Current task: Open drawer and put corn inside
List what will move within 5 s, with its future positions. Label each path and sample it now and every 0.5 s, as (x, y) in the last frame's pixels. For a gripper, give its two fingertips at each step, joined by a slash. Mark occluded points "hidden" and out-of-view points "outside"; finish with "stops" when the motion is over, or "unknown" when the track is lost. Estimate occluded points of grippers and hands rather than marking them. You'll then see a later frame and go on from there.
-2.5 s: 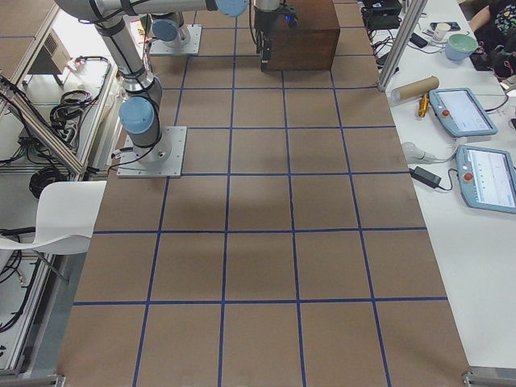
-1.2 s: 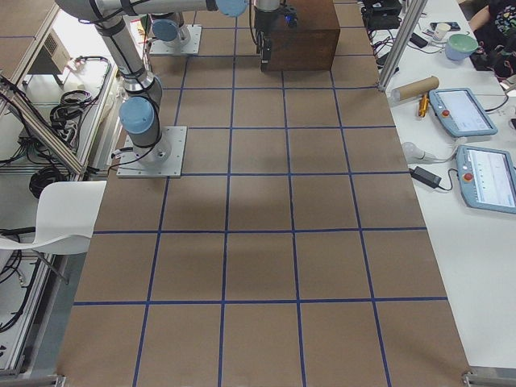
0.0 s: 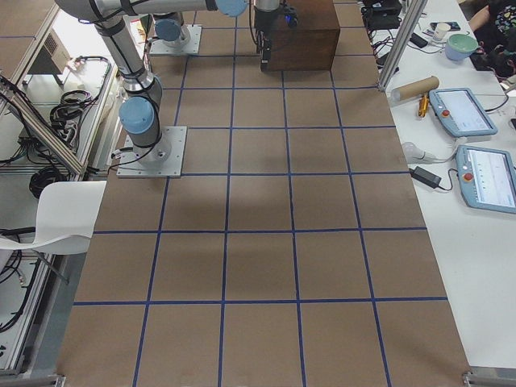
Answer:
robot's left gripper: outside outside outside outside outside outside (292, 3)/(293, 3) (290, 8)/(292, 8) (288, 12)/(290, 12) stops

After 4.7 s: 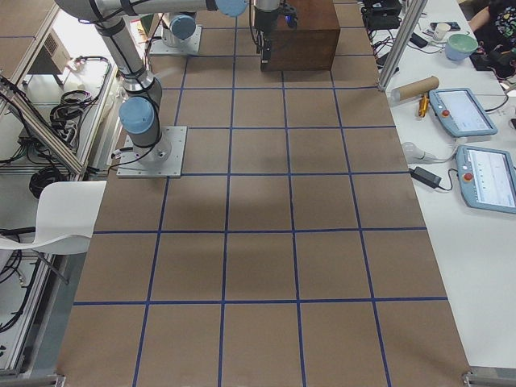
robot's left gripper: (289, 15)/(290, 15) (291, 14)/(292, 14) (291, 13)/(292, 14) (290, 11)/(291, 12) (287, 9)/(289, 10) (286, 6)/(288, 8) (285, 4)/(287, 5) (284, 1)/(286, 3) outside outside outside

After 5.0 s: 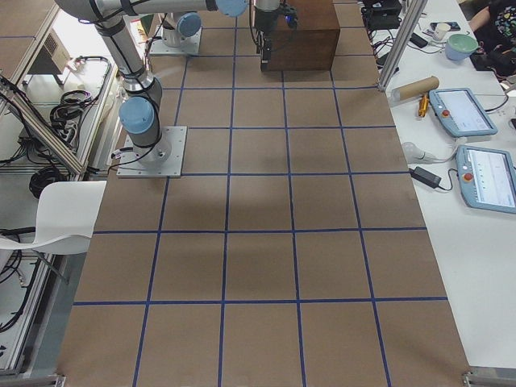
robot's left gripper: outside outside outside outside outside/(275, 1) outside/(275, 5) (273, 1)/(275, 8) (273, 2)/(275, 9) stops

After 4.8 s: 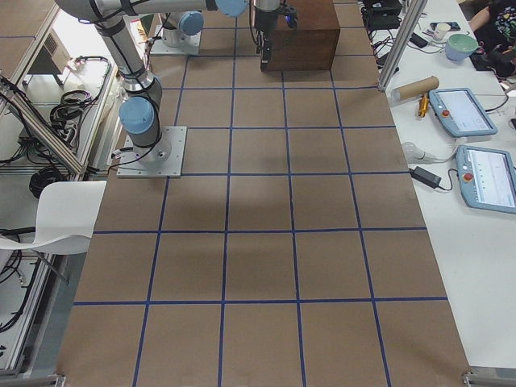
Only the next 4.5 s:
robot's left gripper: (273, 6)/(274, 9) (274, 4)/(275, 7) outside outside outside outside outside outside outside outside

